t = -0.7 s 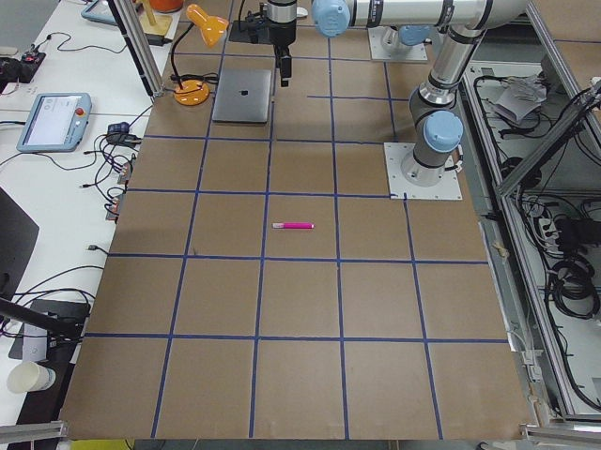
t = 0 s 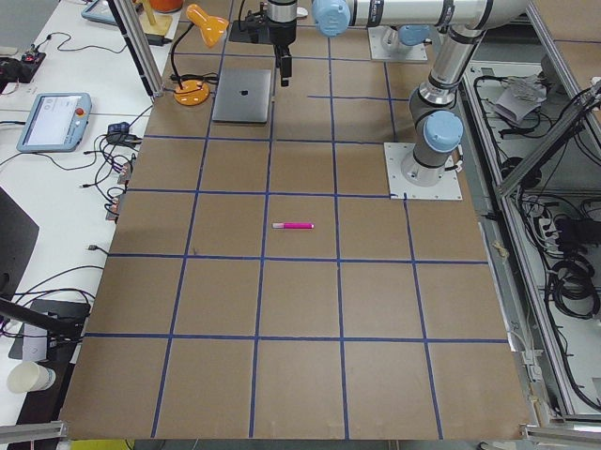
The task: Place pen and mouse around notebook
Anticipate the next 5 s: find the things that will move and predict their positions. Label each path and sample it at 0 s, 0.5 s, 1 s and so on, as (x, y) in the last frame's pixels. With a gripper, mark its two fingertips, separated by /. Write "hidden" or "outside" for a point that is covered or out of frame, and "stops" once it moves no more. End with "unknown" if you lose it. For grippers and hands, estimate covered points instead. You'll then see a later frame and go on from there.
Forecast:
white computer mouse: (296, 12) (296, 12) (296, 12) hidden hidden hidden hidden (296, 12) (296, 12) (292, 7) (276, 16)
right gripper: (285, 86)/(287, 75) (285, 86)/(287, 75) (284, 90)/(287, 79) (283, 101)/(286, 89) (284, 116)/(285, 104) (291, 160)/(285, 148) (297, 204)/(285, 191) (304, 243)/(284, 230) (311, 241)/(281, 232) (310, 240)/(282, 230) (305, 241)/(288, 227)
left gripper: outside outside outside outside outside outside outside (296, 15)/(295, 7) (296, 16)/(295, 8) (292, 12)/(292, 4) (275, 20)/(275, 12)

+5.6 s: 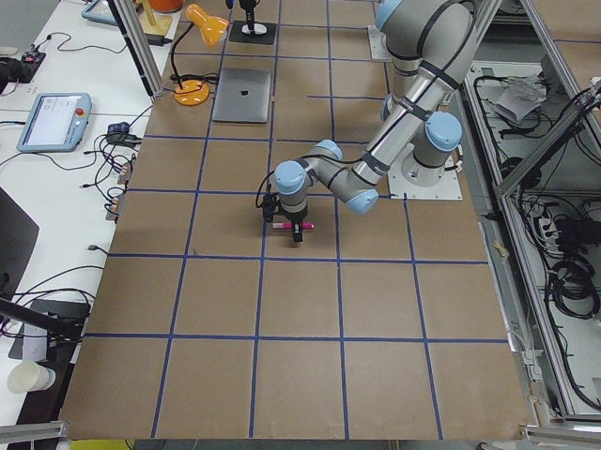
pink pen: (293, 225) (293, 226) (292, 227) (292, 206) (292, 165) (291, 124) (294, 101) (299, 96) stops
right gripper: (298, 242)/(296, 222) (297, 238)/(296, 224) (297, 235)/(297, 226) (296, 210)/(295, 205) (296, 166)/(293, 162) (295, 122)/(291, 120) (297, 98)/(292, 97) (303, 94)/(296, 93) (307, 90)/(296, 86) (311, 85)/(295, 78) (308, 87)/(308, 78)

